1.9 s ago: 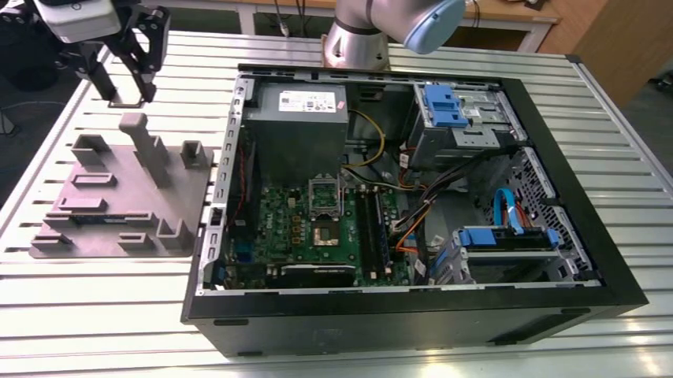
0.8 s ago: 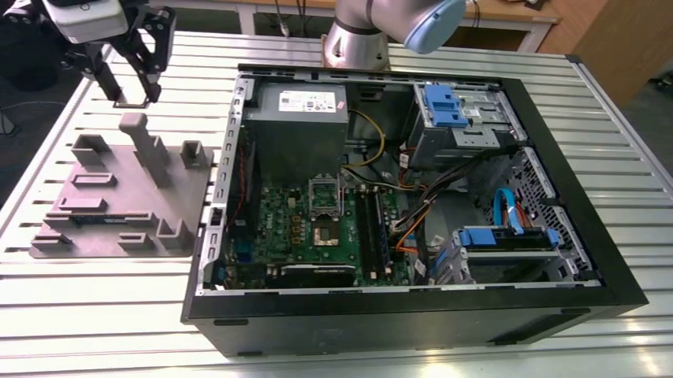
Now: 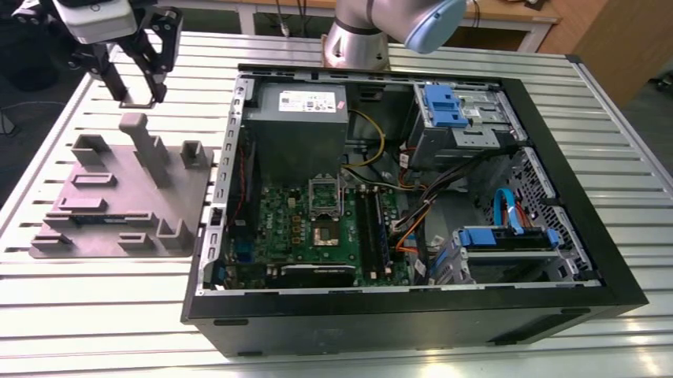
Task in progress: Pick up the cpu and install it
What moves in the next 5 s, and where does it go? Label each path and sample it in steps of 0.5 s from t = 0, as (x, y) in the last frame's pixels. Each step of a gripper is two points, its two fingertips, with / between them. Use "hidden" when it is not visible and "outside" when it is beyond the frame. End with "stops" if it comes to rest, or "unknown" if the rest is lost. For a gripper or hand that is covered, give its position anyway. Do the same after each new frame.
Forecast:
square silver CPU chip: (138, 98) (140, 98) (141, 98) (143, 98) (145, 98) (147, 98) (148, 98) (150, 99) stops
gripper: (163, 96)/(130, 95) (167, 96)/(133, 95) (168, 96)/(134, 95) (169, 96)/(135, 95) (170, 96)/(137, 95) (172, 96)/(138, 95) (174, 96)/(140, 95) stops

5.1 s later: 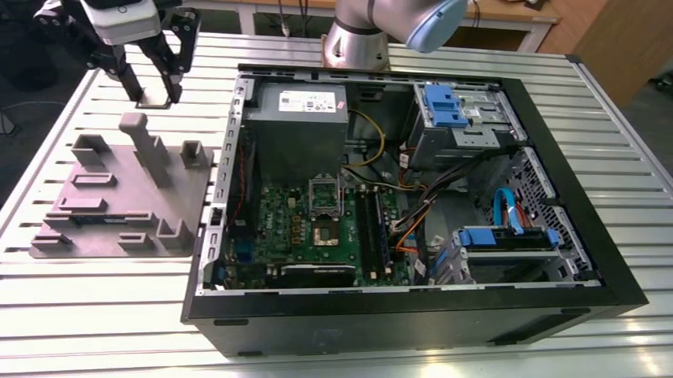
square silver CPU chip: (155, 99) (156, 99) (158, 99) (159, 99) (160, 99) (162, 99) (164, 99) (165, 99) stops
gripper: (179, 96)/(145, 95) (181, 96)/(147, 95) (182, 97)/(149, 95) (184, 97)/(150, 95) (185, 97)/(152, 96) (187, 97)/(153, 96) (188, 97)/(154, 96) (189, 97)/(156, 96) stops

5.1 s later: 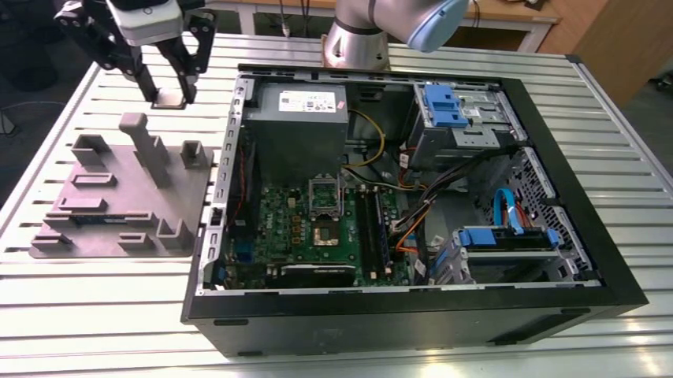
gripper: (194, 97)/(160, 96) (195, 97)/(162, 96) (196, 97)/(163, 96) (198, 97)/(164, 96) (199, 97)/(165, 96) (200, 97)/(167, 96) (202, 97)/(168, 96) (203, 97)/(170, 96) stops

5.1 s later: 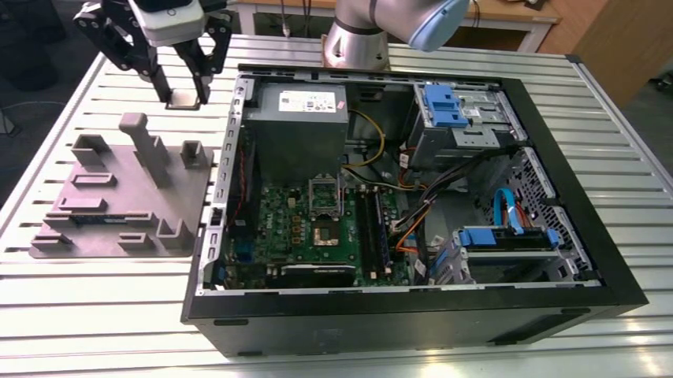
square silver CPU chip: (183, 100) (185, 100) (186, 100) (188, 100) (189, 100) (190, 100) (191, 100) (193, 100) stops

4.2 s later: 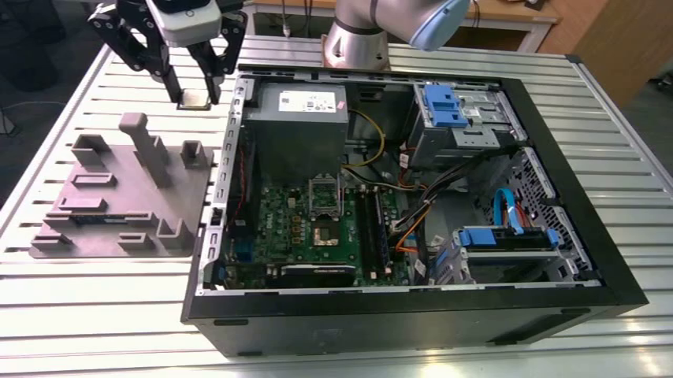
square silver CPU chip: (195, 100) (196, 100) (198, 100) (200, 100) (201, 100) (203, 100) (204, 100) (206, 100) stops
gripper: (218, 98)/(185, 97) (219, 98)/(186, 97) (220, 98)/(187, 97) (222, 98)/(189, 97) (224, 98)/(191, 97) (226, 98)/(193, 97) (228, 98)/(195, 97) (229, 98)/(197, 97) stops

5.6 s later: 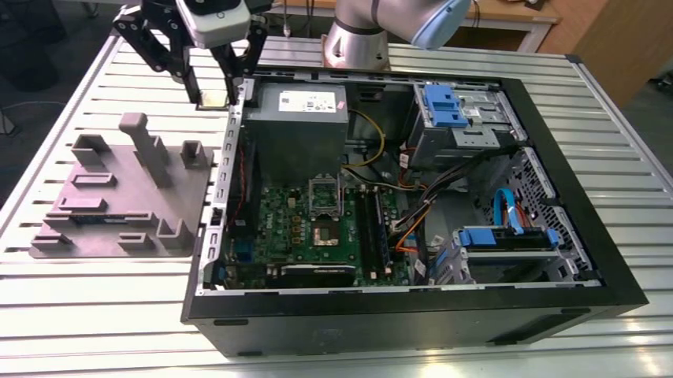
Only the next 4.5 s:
square silver CPU chip: (212, 100) (214, 100) (216, 100) (218, 100) (219, 100) (219, 100) (223, 100) (233, 101) (245, 101) (256, 102)
gripper: (236, 99)/(203, 98) (238, 99)/(205, 98) (239, 99)/(206, 98) (240, 99)/(208, 98) (241, 99)/(208, 98) (242, 99)/(209, 98) (244, 99)/(211, 98) (253, 99)/(220, 98) (265, 100)/(232, 99) (278, 101)/(246, 100)

